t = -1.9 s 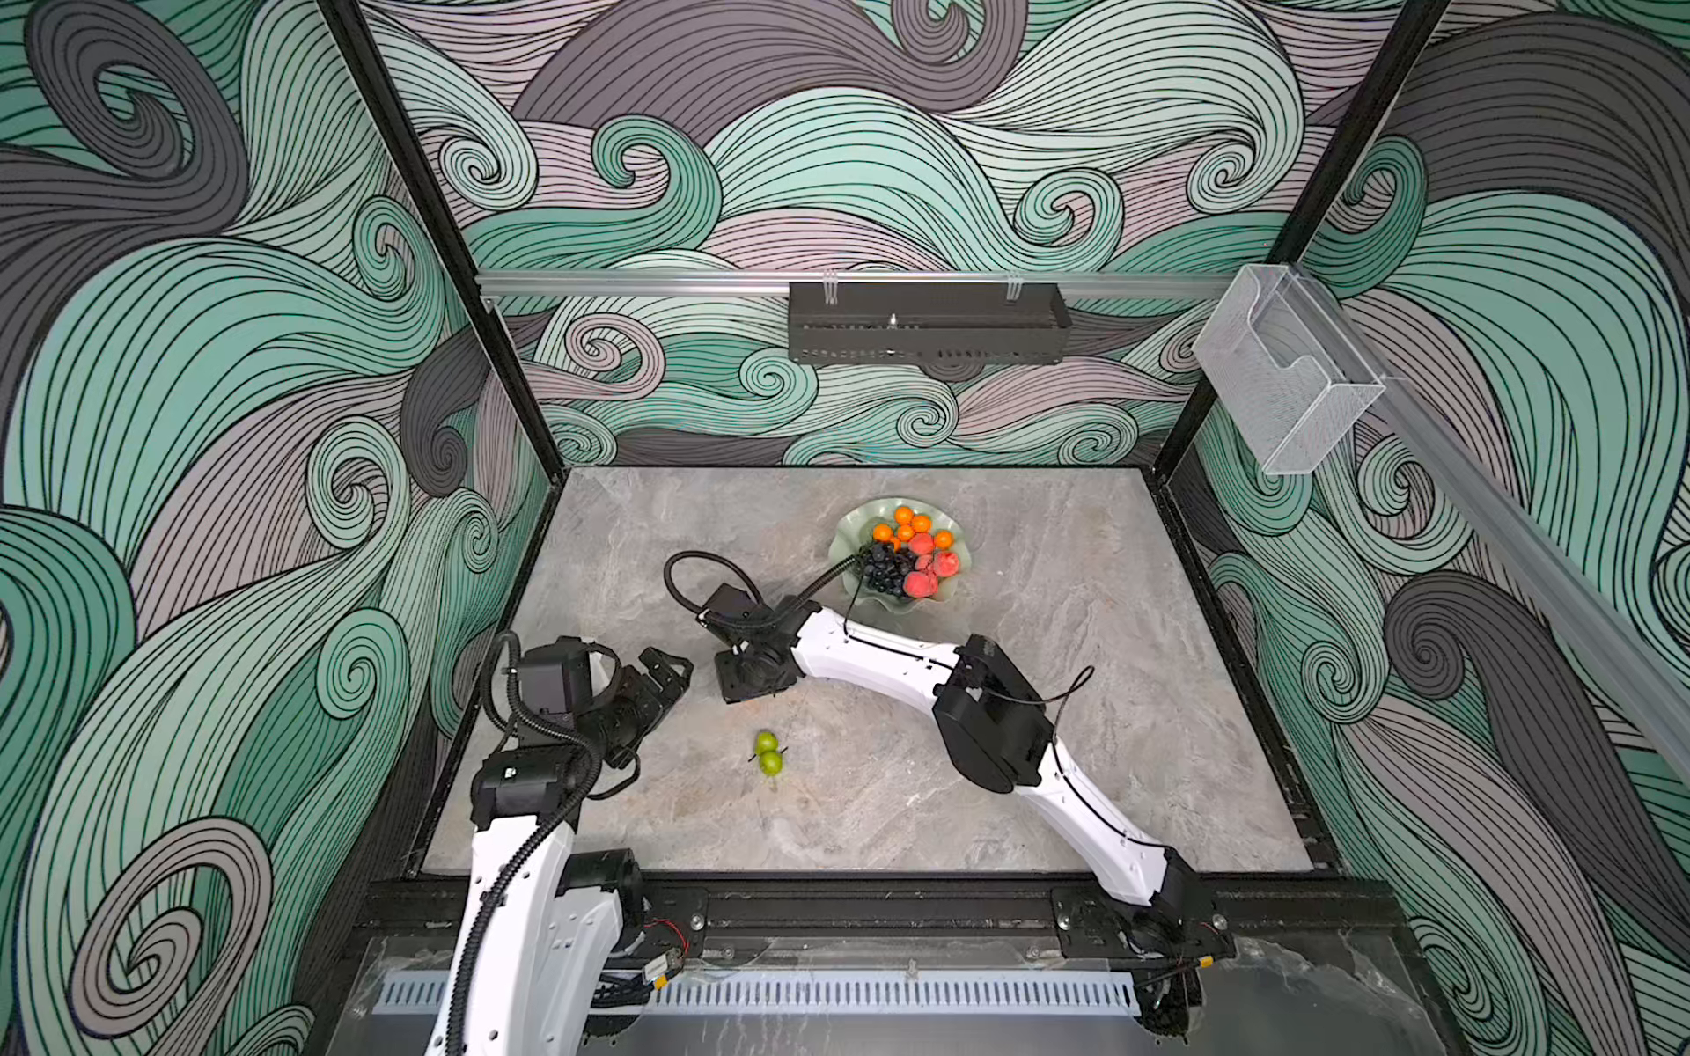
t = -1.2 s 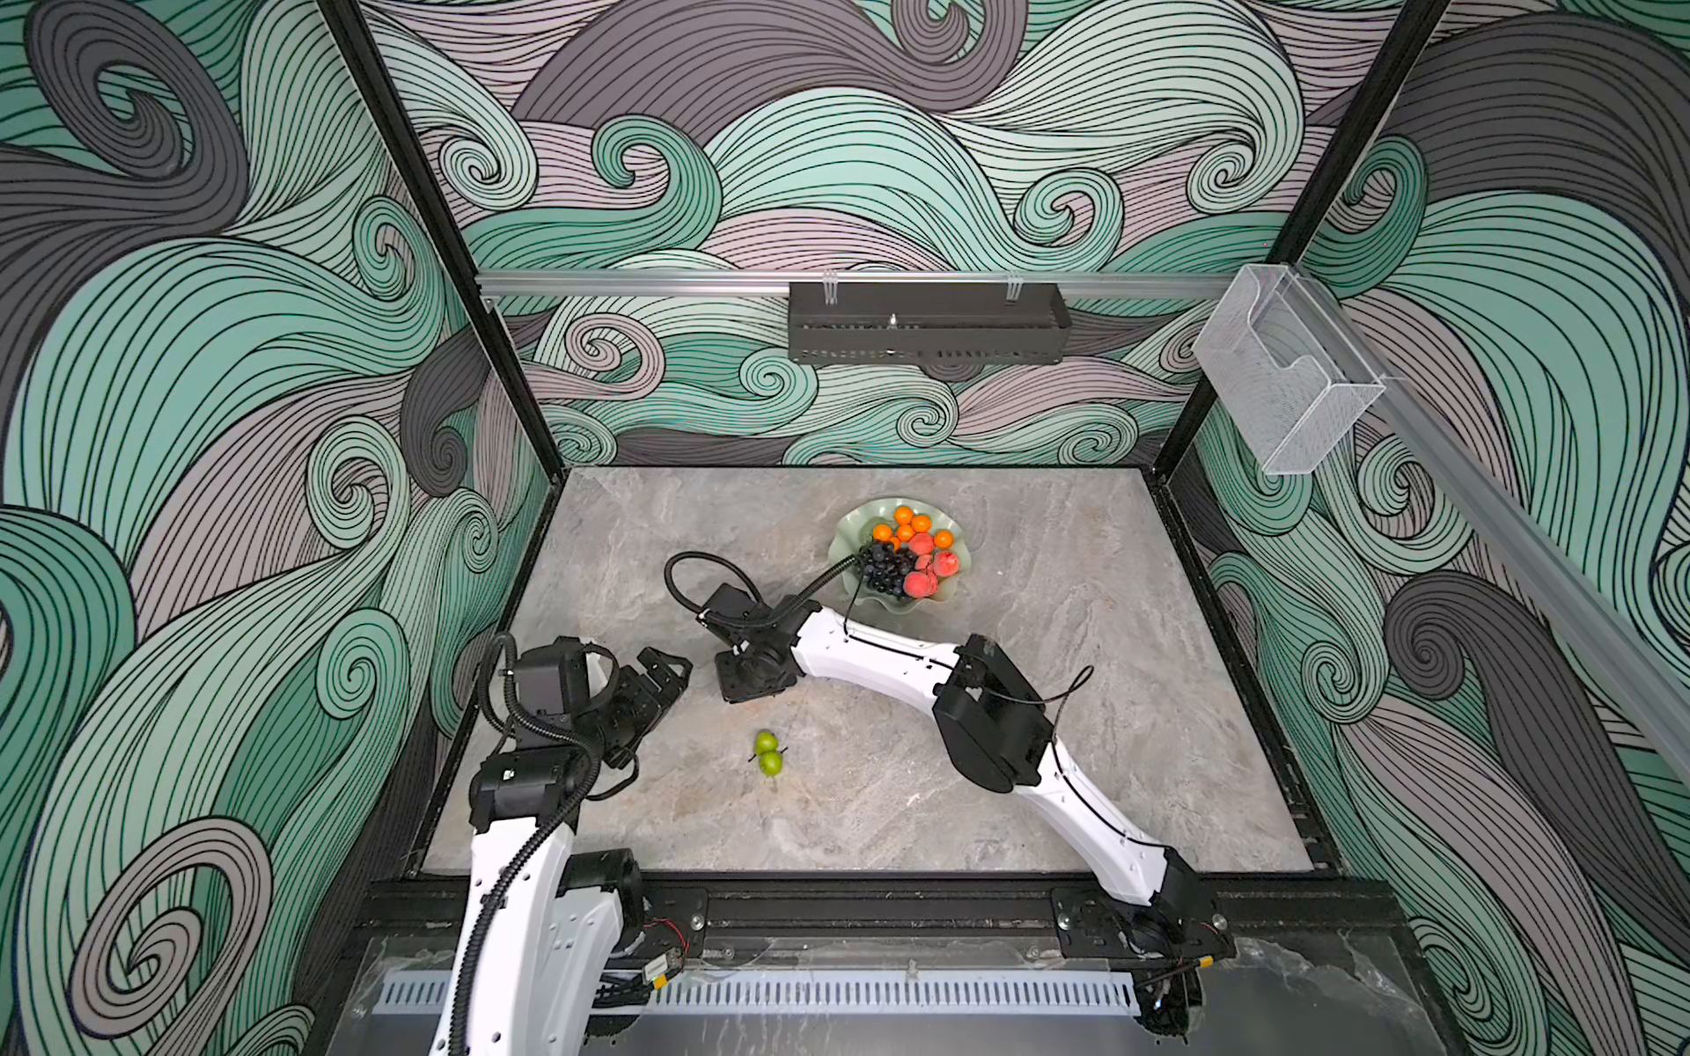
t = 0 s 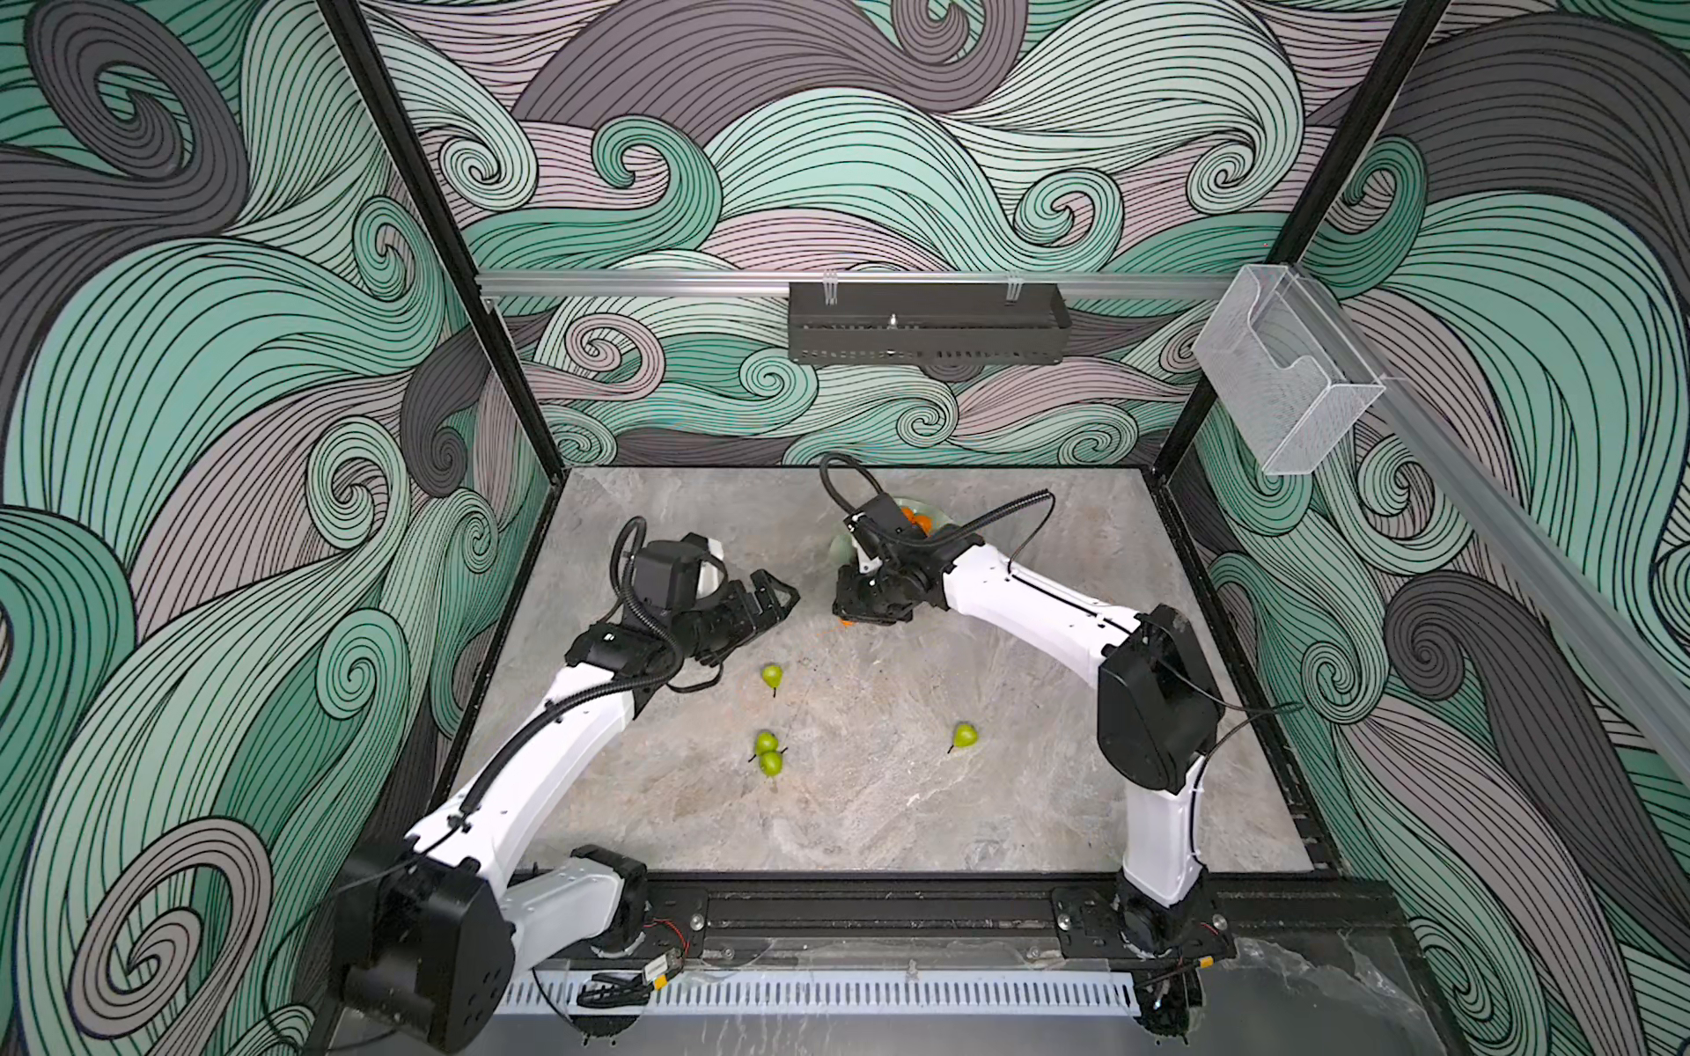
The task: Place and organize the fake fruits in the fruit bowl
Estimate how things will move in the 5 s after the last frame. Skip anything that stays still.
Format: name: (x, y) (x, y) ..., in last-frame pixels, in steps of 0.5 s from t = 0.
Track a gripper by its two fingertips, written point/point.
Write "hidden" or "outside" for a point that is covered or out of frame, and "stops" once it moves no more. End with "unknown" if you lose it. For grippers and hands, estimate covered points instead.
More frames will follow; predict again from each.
small orange: (848, 615) (908, 560) (906, 553) stops
robot's left gripper: (751, 627)/(798, 595) (814, 574)/(862, 547) (837, 538)/(883, 513) (840, 538)/(886, 515) (840, 538)/(886, 515) (828, 554)/(876, 532) (825, 618)/(877, 607) (849, 700)/(905, 714) (870, 715)/(925, 737) stops
robot's right gripper: (835, 610)/(852, 612) (897, 553)/(912, 558) (896, 521)/(910, 527) (891, 517)/(906, 523) (889, 517)/(909, 525) (896, 515)/(917, 523) (930, 580)/(954, 588) (948, 692)/(976, 697) (948, 717)/(979, 724) (949, 725)/(980, 730) (948, 732)/(978, 735)

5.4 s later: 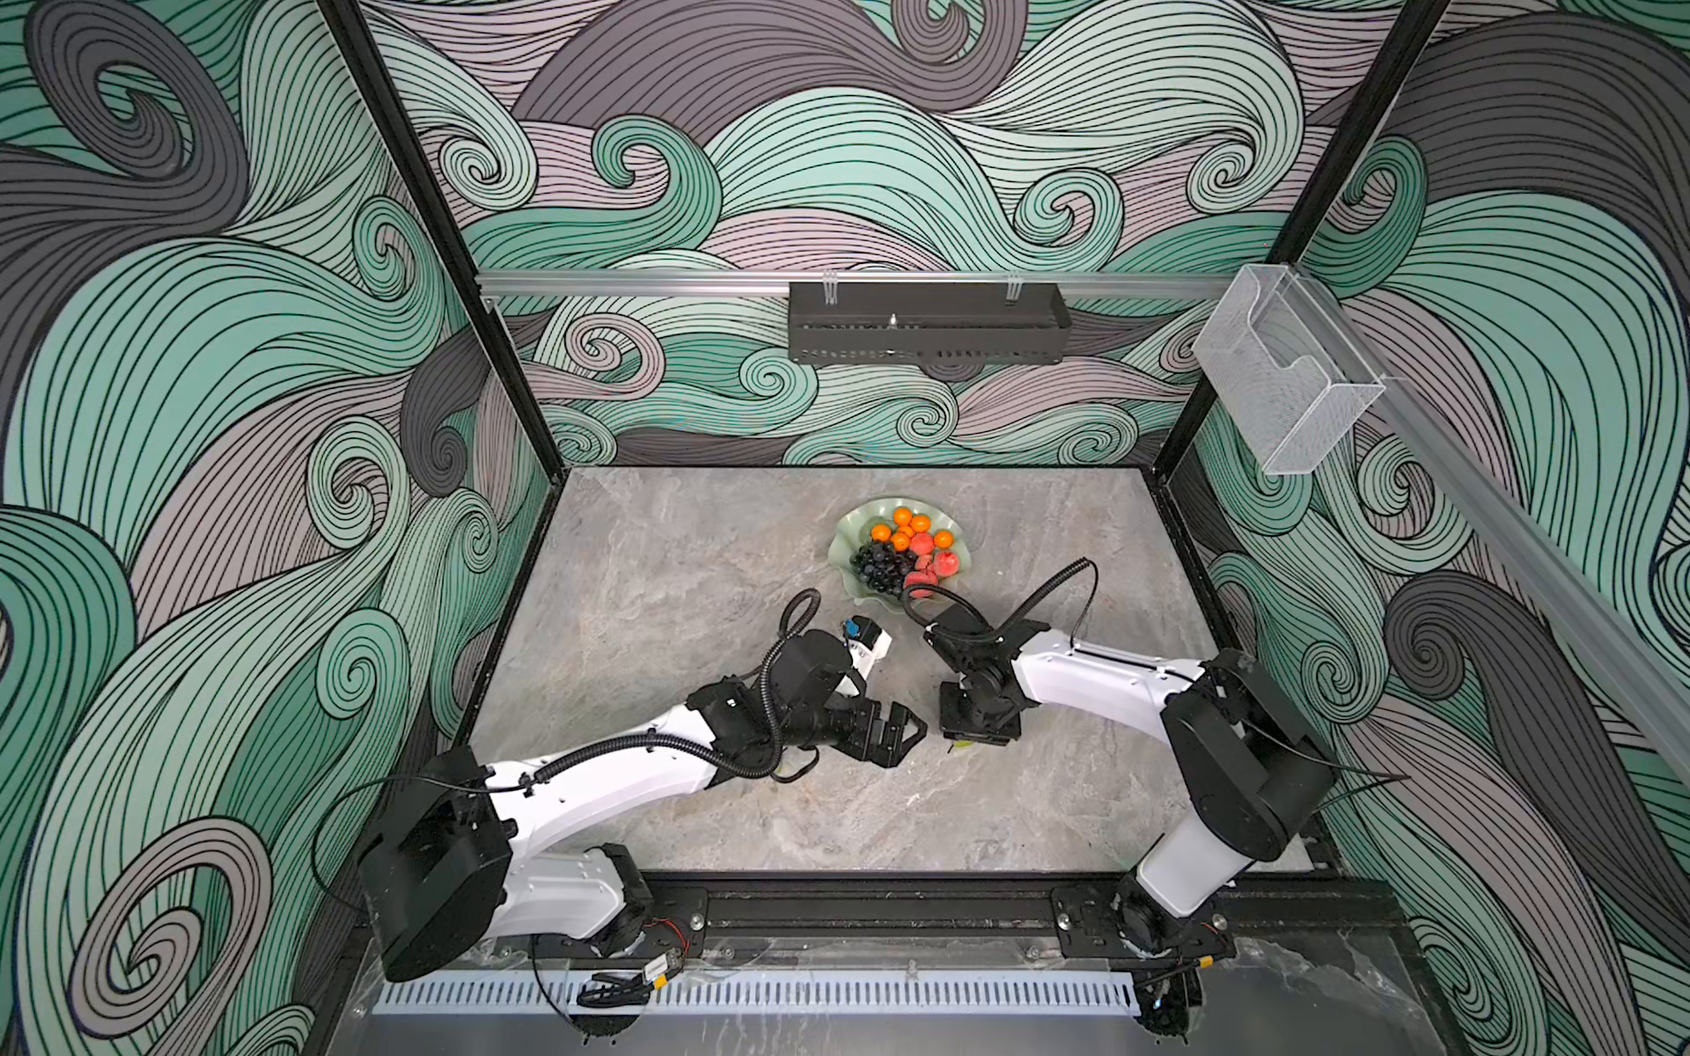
small green pear: (964, 734) (964, 727) (964, 715) hidden hidden hidden hidden (919, 552) stops
robot's left gripper: (870, 709)/(926, 732) (864, 704)/(921, 726) (836, 663)/(895, 672) (835, 603)/(892, 599) (830, 581)/(882, 569) (820, 574)/(868, 556) (829, 567)/(875, 549) (824, 575)/(873, 556) (784, 574)/(838, 556) (726, 647)/(784, 626) (678, 684)/(739, 657)
robot's right gripper: (950, 735)/(976, 738) (953, 733)/(973, 736) (956, 680)/(975, 682) (968, 591)/(986, 595) (937, 551)/(955, 553) (914, 529)/(930, 530) (911, 535)/(928, 536) (908, 533)/(933, 534) (904, 524)/(932, 526) (853, 616)/(881, 614) (789, 659)/(816, 655)

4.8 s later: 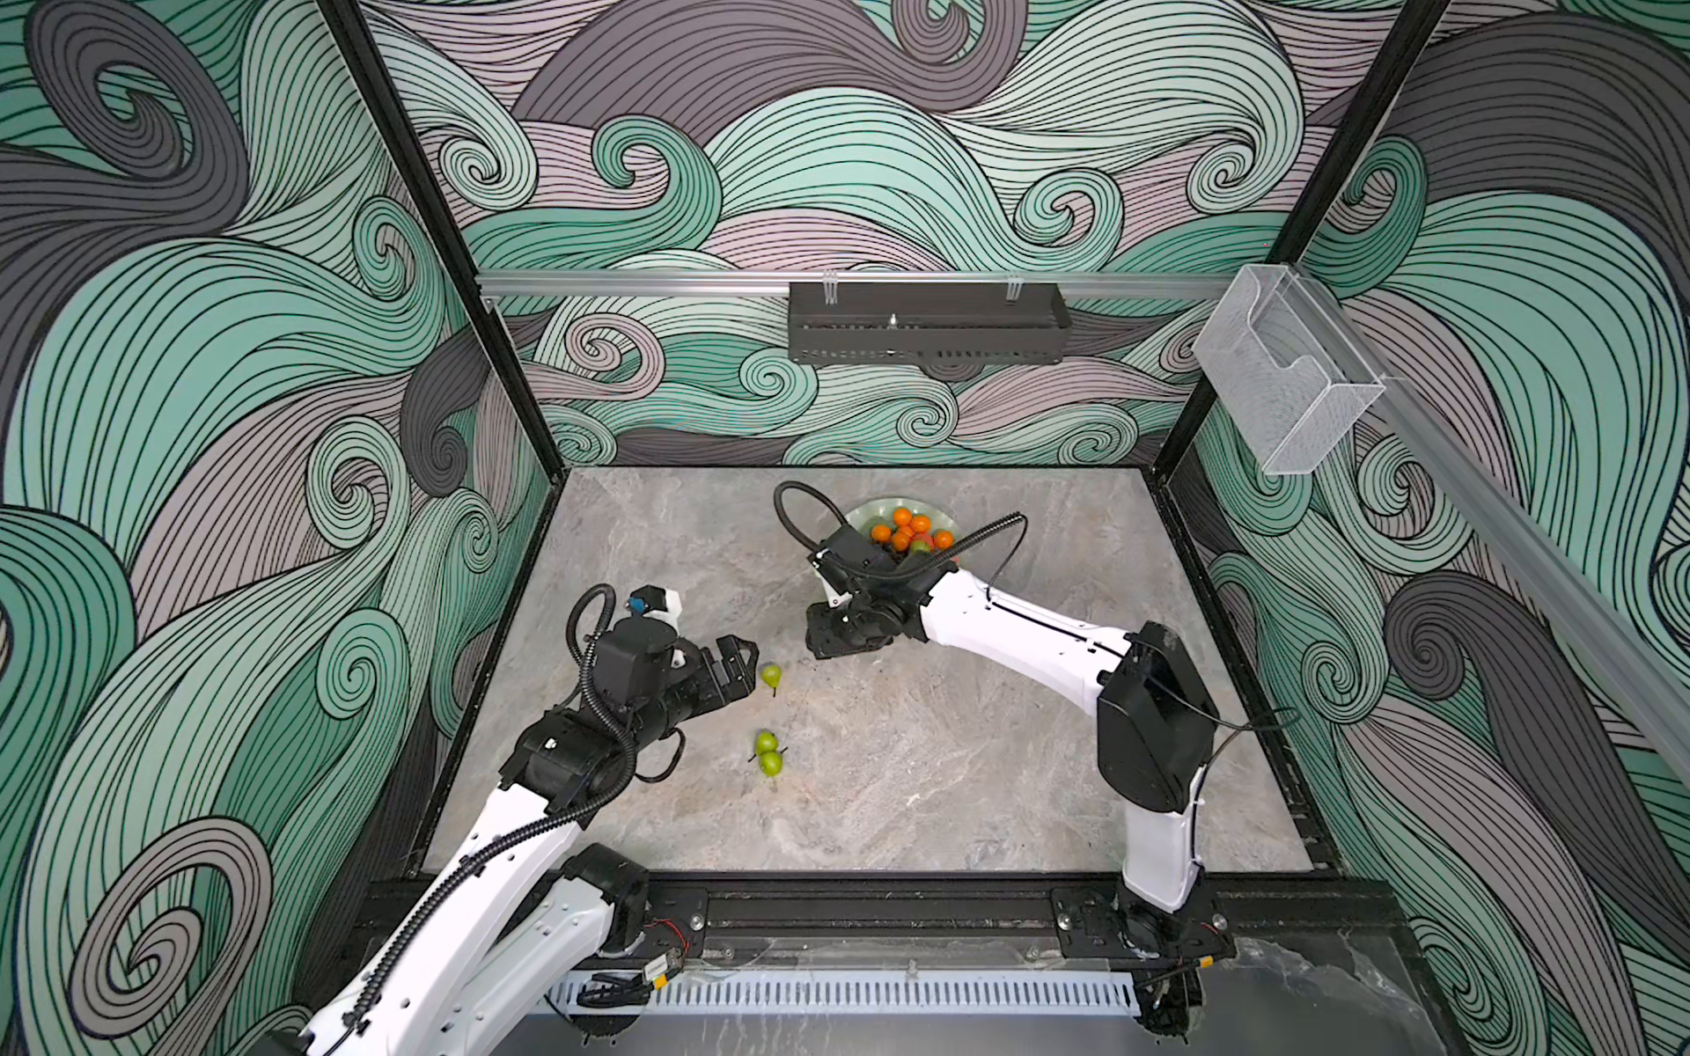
small green pear: (771, 676) (771, 676) (771, 676) (771, 676) (771, 676) (773, 677) (805, 645) (879, 591) (929, 545) stops
robot's left gripper: (695, 672)/(756, 648) (658, 687)/(714, 651) (656, 701)/(701, 656) (658, 699)/(701, 653) (658, 695)/(700, 651) (668, 694)/(708, 651) (714, 680)/(757, 644) (784, 621)/(832, 594) (832, 576)/(880, 551) stops
robot's right gripper: (809, 643)/(837, 639) (770, 668)/(796, 664) (760, 671)/(787, 667) (754, 670)/(779, 666) (756, 675)/(778, 671) (757, 677)/(775, 674) (788, 645)/(806, 643) (871, 583)/(888, 585) (919, 529)/(935, 533) stops

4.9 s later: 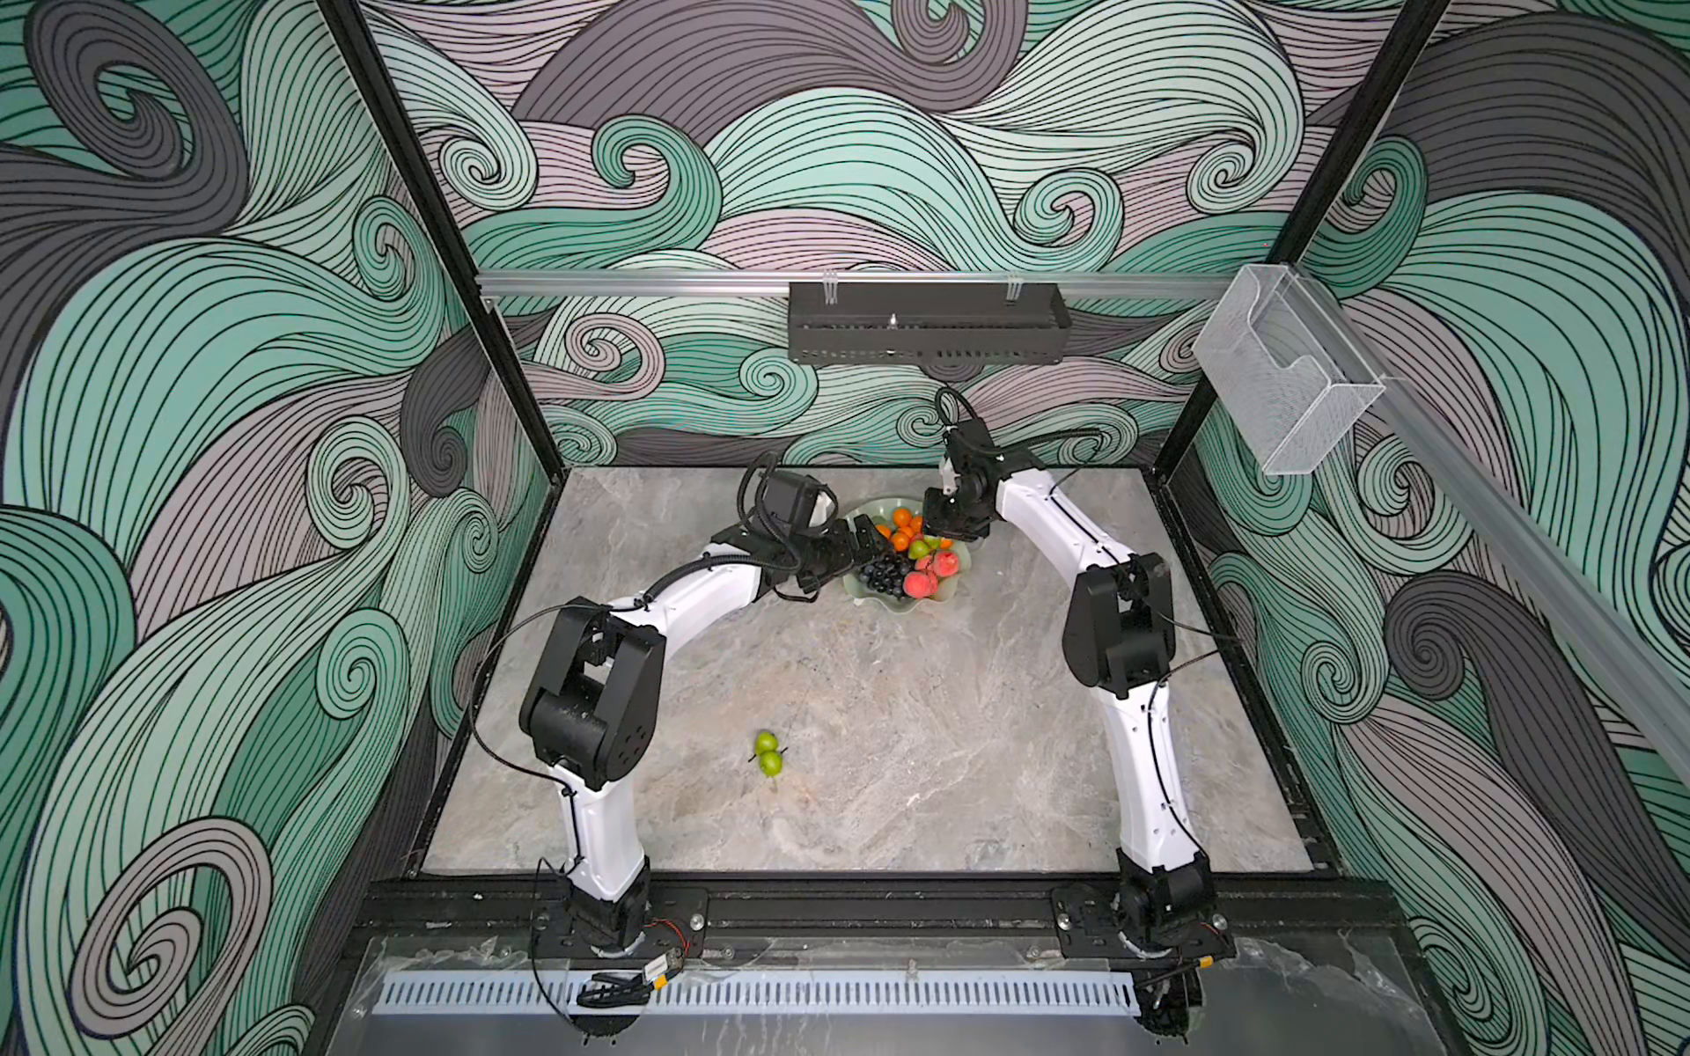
robot's left gripper: (843, 568)/(891, 545) (844, 565)/(892, 542) (826, 572)/(877, 551) (778, 639)/(832, 619) (733, 693)/(790, 672) (654, 728)/(720, 699) (635, 737)/(705, 706) (633, 736)/(703, 705) (634, 736)/(703, 705) (635, 735)/(704, 704) (650, 721)/(718, 693)
robot's right gripper: (924, 528)/(944, 532) (923, 523)/(946, 527) (922, 531)/(947, 534) (883, 613)/(910, 612) (839, 698)/(866, 694) (791, 735)/(818, 729) (750, 730)/(779, 725) (752, 741)/(780, 735) (753, 742)/(778, 736) (754, 742)/(774, 738) (759, 729)/(778, 725)

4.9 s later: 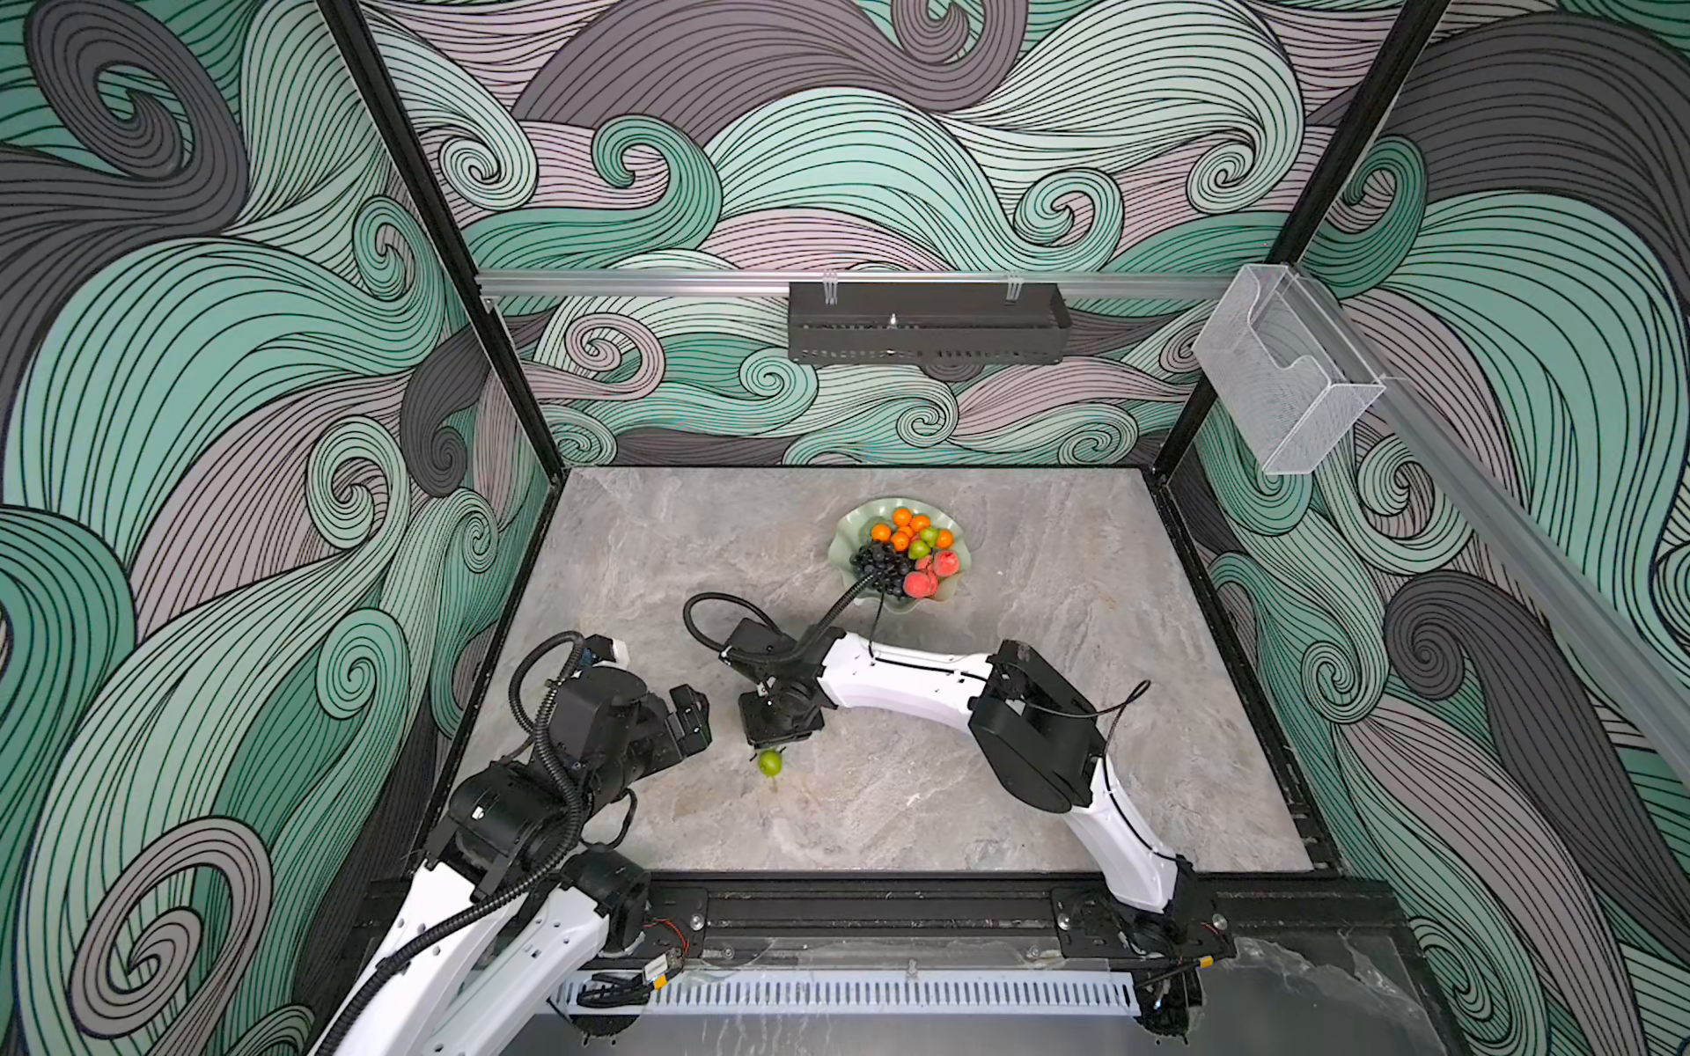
small green pear: hidden (845, 655) hidden hidden hidden hidden hidden hidden hidden (911, 531) (911, 531)
robot's left gripper: (639, 730)/(708, 700) (694, 689)/(759, 666) (757, 640)/(817, 619) (805, 587)/(863, 570) (820, 573)/(878, 558) (825, 573)/(882, 559) (826, 573)/(882, 559) (822, 568)/(879, 555) (770, 617)/(831, 603) (685, 700)/(751, 677) (627, 749)/(698, 717)
robot's right gripper: (755, 739)/(775, 735) (794, 679)/(813, 678) (879, 611)/(897, 614) (917, 551)/(933, 555) (902, 524)/(917, 525) (900, 519)/(915, 519) (898, 530)/(918, 529) (897, 517)/(918, 517) (885, 558)/(909, 557) (830, 677)/(856, 673) (756, 745)/(782, 736)

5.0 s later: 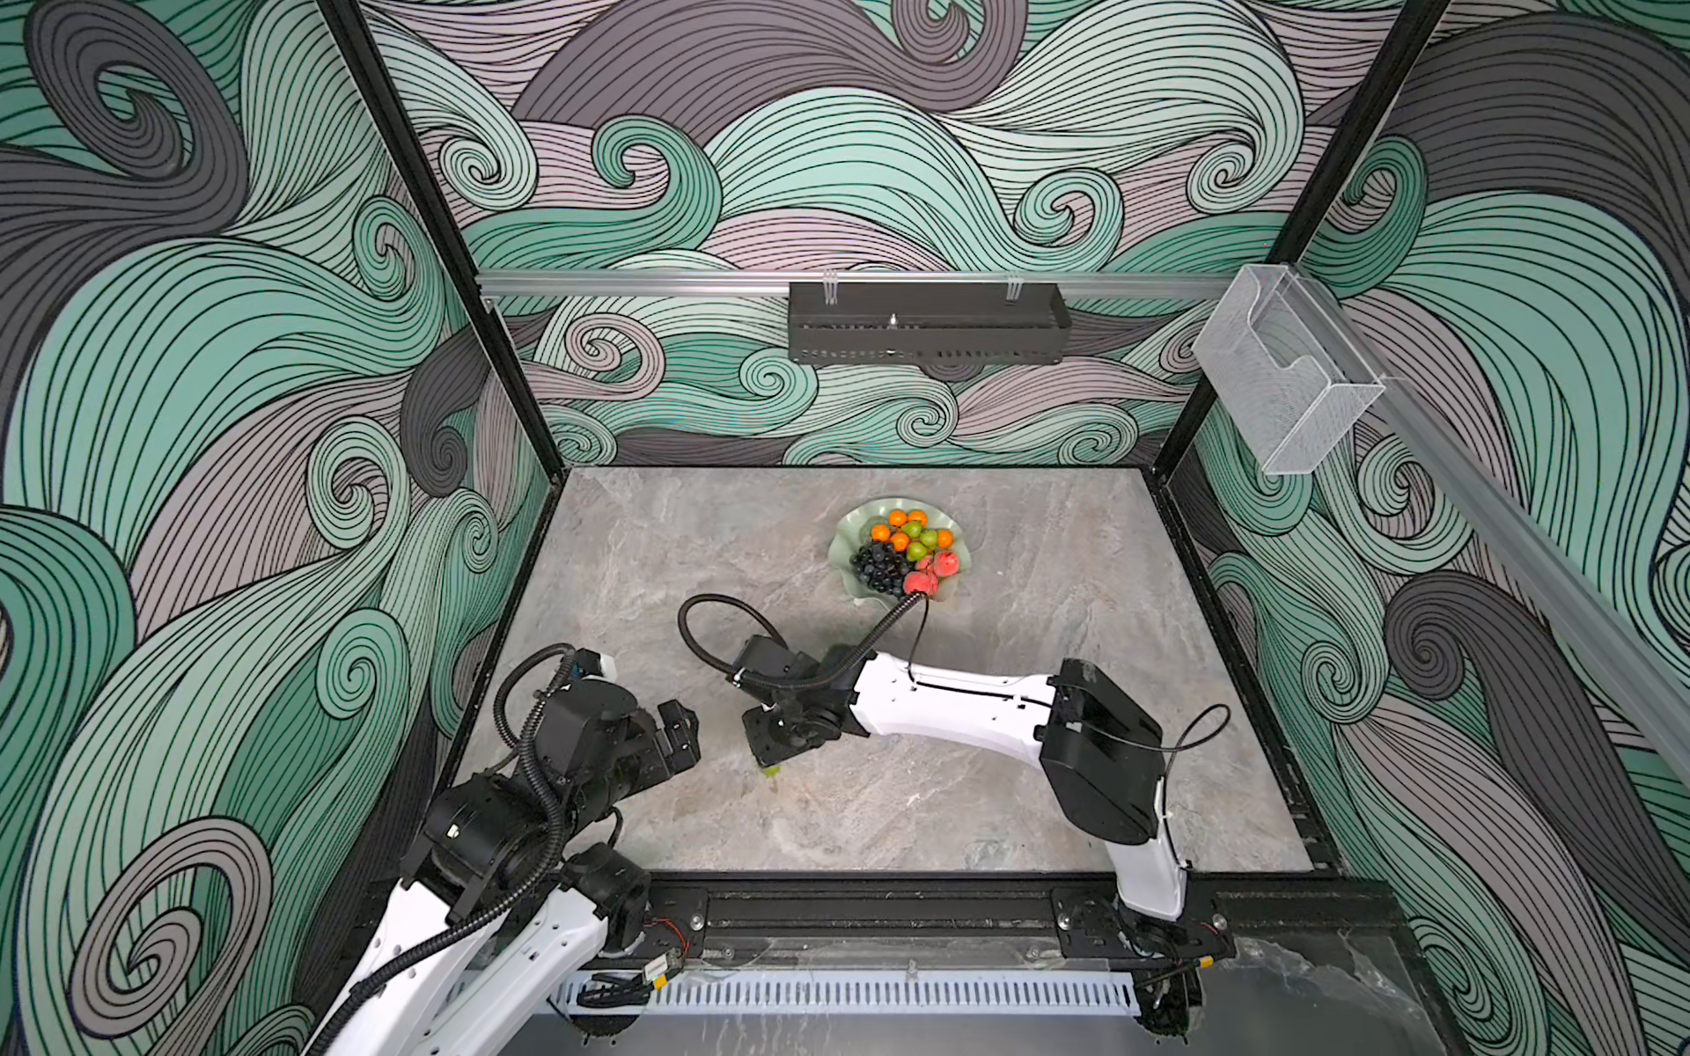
robot's left gripper: (626, 749)/(697, 718) (624, 751)/(696, 719) (625, 750)/(697, 718) (626, 749)/(698, 717) (660, 717)/(728, 691) (732, 669)/(793, 645) (787, 604)/(845, 583) (816, 582)/(872, 564) (818, 583)/(873, 565) (818, 581)/(873, 564) (799, 579)/(857, 570)
robot's right gripper: (754, 747)/(780, 738) (753, 756)/(778, 746) (759, 764)/(783, 753) (762, 763)/(782, 754) (776, 741)/(796, 734) (860, 659)/(880, 658) (905, 560)/(923, 563) (918, 537)/(935, 538) (919, 542)/(939, 540) (916, 543)/(942, 541) (939, 530)/(975, 532)

